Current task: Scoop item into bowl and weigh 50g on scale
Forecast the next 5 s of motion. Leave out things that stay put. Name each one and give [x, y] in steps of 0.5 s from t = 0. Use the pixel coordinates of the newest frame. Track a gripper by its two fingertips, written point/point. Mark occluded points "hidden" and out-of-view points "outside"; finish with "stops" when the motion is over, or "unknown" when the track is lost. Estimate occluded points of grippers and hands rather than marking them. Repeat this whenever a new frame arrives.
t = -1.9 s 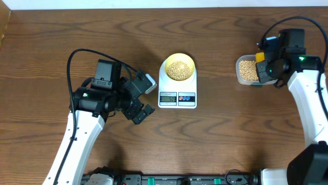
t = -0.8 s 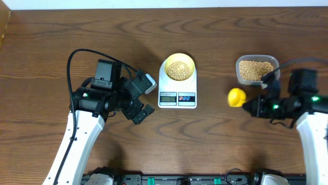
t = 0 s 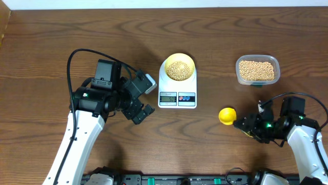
robot's right gripper: [234, 123]/[243, 130] [236, 120]/[252, 135] [239, 118]/[254, 136] [243, 109]/[258, 126] [245, 101]/[262, 113] [246, 97]/[268, 103] [247, 104]/[273, 106] [244, 111]/[270, 114] [246, 109]/[272, 111] [247, 109]/[274, 110] [249, 108]/[276, 110]

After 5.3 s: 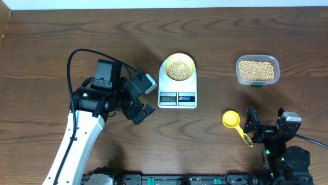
robot's left gripper: [137, 90]/[152, 110] [137, 90]/[152, 110] [137, 90]/[152, 110] [137, 90]/[152, 110] [137, 90]/[152, 110] [137, 90]/[152, 110] [137, 90]/[152, 110] [137, 90]/[152, 110] [137, 90]/[152, 110] [137, 92]/[152, 112] [129, 101]/[146, 122]

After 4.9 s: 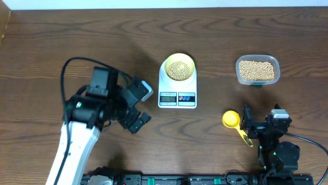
robot's left gripper: [132, 98]/[148, 119] [121, 114]/[141, 136] [115, 131]/[136, 154] [106, 142]/[131, 165] [103, 148]/[129, 171] [102, 153]/[128, 174] [100, 161]/[127, 183] [100, 160]/[127, 182] [97, 157]/[126, 177] [99, 127]/[127, 144] [102, 114]/[130, 126]

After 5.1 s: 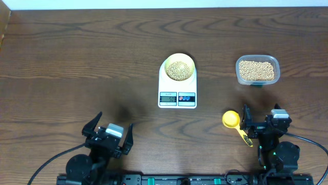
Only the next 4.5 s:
robot's left gripper: [103, 113]/[131, 125] [104, 107]/[132, 115] [108, 104]/[134, 112] [105, 101]/[132, 107] [97, 104]/[124, 104] stops

